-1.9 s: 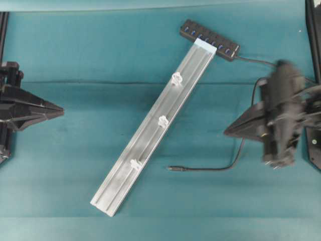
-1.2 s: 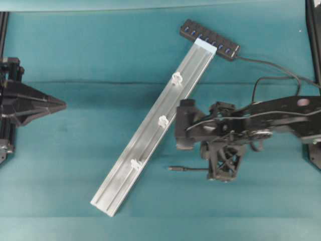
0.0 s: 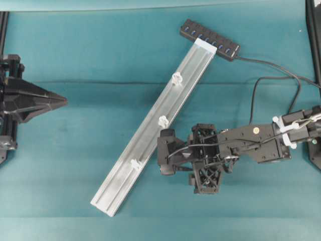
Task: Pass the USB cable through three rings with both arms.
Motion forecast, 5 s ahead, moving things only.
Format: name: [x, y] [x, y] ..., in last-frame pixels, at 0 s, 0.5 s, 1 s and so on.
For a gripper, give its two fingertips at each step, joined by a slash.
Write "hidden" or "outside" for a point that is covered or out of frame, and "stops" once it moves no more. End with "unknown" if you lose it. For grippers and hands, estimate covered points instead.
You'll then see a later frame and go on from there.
black USB cable: [252, 110] [252, 110] [252, 111] [252, 111] [256, 111] [268, 101] [279, 83] [286, 65] [282, 59] [276, 57] [274, 56]
robot's left gripper: [63, 100]/[63, 100] [63, 100]/[63, 100] [63, 100]/[63, 100] [63, 100]/[63, 100] [63, 100]/[63, 100] [62, 100]/[62, 100] [62, 100]/[62, 100] [58, 101]/[58, 101] [57, 90]/[57, 92] [58, 77]/[57, 103] [59, 78]/[58, 104]
robot's right gripper: [192, 181]/[191, 155] [191, 177]/[190, 159] [192, 182]/[192, 168] [193, 178]/[193, 172] [193, 178]/[194, 172] [207, 164]/[207, 159] [223, 118]/[222, 113] [234, 71]/[232, 66] [218, 50]/[216, 45] [207, 54]/[204, 50] [204, 55]/[200, 52]

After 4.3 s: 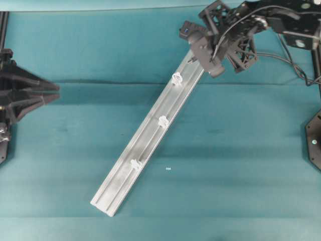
black USB cable: [278, 57] [275, 56] [273, 56] [270, 56] [268, 56] stops
robot's left gripper: [57, 82]/[56, 97] [58, 77]/[57, 103] [59, 78]/[58, 104] [61, 78]/[60, 104] [65, 80]/[65, 106] [98, 67]/[103, 90] [140, 63]/[150, 85] [161, 65]/[172, 85] [164, 73]/[176, 91] [171, 74]/[182, 92] [177, 83]/[179, 87]
robot's right gripper: [210, 53]/[207, 48] [204, 53]/[201, 49] [202, 57]/[199, 53] [196, 63]/[192, 60] [191, 71]/[187, 67] [188, 75]/[184, 71] stops

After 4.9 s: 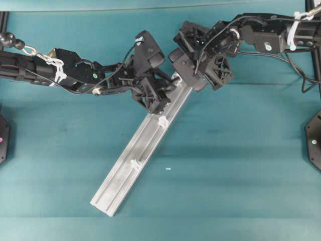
black USB cable: [267, 56] [267, 56] [267, 56] [264, 54] [262, 52] [261, 52] [261, 52] [260, 52] [260, 52] [258, 53] [256, 55]
robot's left gripper: [175, 79]/[181, 89] [178, 84]/[179, 86] [177, 84]/[179, 86] [169, 90]/[171, 92] [165, 93]/[166, 96] [165, 93]/[167, 95] [164, 94]/[166, 96] [165, 94]/[166, 96] [144, 91]/[156, 113] [108, 93]/[117, 118] [97, 95]/[104, 121]
robot's right gripper: [186, 75]/[183, 71] [185, 75]/[182, 71] [188, 79]/[182, 70] [192, 81]/[179, 56] [184, 95]/[171, 69] [177, 95]/[165, 71] [173, 84]/[171, 81] [175, 86]/[173, 83] [180, 88]/[178, 85] [181, 95]/[179, 92] [182, 101]/[179, 99]

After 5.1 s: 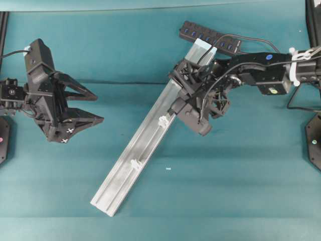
black USB cable: [256, 55] [254, 56] [249, 57] [248, 58] [248, 58] [248, 58] [248, 58] [248, 57] [245, 60] [240, 62] [238, 63]
robot's left gripper: [97, 95]/[104, 121] [97, 95]/[104, 121] [101, 98]/[109, 123] [123, 105]/[135, 125] [149, 110]/[162, 129] [154, 115]/[167, 134] [159, 116]/[166, 127] [159, 117]/[165, 126] [158, 118]/[164, 126] [149, 131]/[152, 135] [145, 132]/[147, 135]
robot's right gripper: [181, 102]/[178, 100] [178, 107]/[175, 105] [169, 116]/[166, 113] [168, 118]/[165, 115] [167, 117]/[165, 114] [167, 115]/[164, 112] [167, 114]/[164, 111] [168, 113]/[165, 111] [179, 123]/[159, 104] [178, 119]/[159, 99] [172, 127]/[153, 108]

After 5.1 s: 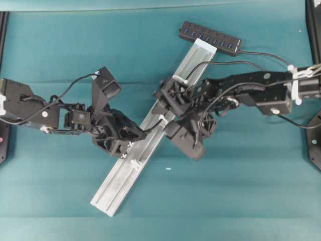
black USB cable: [238, 63] [237, 63] [237, 63] [237, 63] [236, 63] [235, 63] [232, 65] [229, 67] [227, 68] [225, 69] [222, 72]
robot's left gripper: [145, 132]/[147, 134] [145, 133]/[146, 136] [144, 135]/[146, 137] [142, 135]/[144, 137] [139, 134]/[140, 136] [129, 127]/[142, 148] [103, 144]/[111, 170] [99, 152]/[104, 176] [109, 158]/[116, 180] [115, 151]/[124, 171] [116, 153]/[126, 172]
robot's right gripper: [171, 128]/[151, 109] [164, 135]/[145, 115] [156, 130]/[150, 121] [153, 129]/[151, 125] [154, 129]/[151, 126] [158, 130]/[155, 128] [158, 135]/[155, 132] [153, 141]/[150, 138] [152, 145]/[149, 143] [148, 147]/[145, 144] [143, 154]/[140, 152]

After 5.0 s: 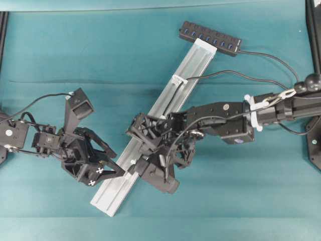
black USB cable: [222, 72] [221, 71] [221, 71] [221, 71] [221, 71] [221, 71] [221, 71] [218, 71] [215, 73] [205, 84] [200, 91]
robot's left gripper: [116, 153]/[126, 172] [119, 163]/[130, 182] [126, 166]/[136, 185] [129, 167]/[140, 184] [133, 173]/[134, 176] [132, 173]/[134, 176] [132, 173]/[134, 175] [127, 174]/[129, 176] [120, 182]/[121, 185] [111, 195]/[112, 197] [107, 201]/[108, 203]
robot's right gripper: [143, 154]/[140, 152] [141, 156]/[138, 154] [141, 156]/[138, 154] [141, 156]/[138, 154] [141, 156]/[138, 153] [140, 156]/[137, 153] [153, 163]/[129, 146] [154, 155]/[131, 136] [158, 149]/[136, 129] [157, 144]/[136, 123] [165, 140]/[146, 116]

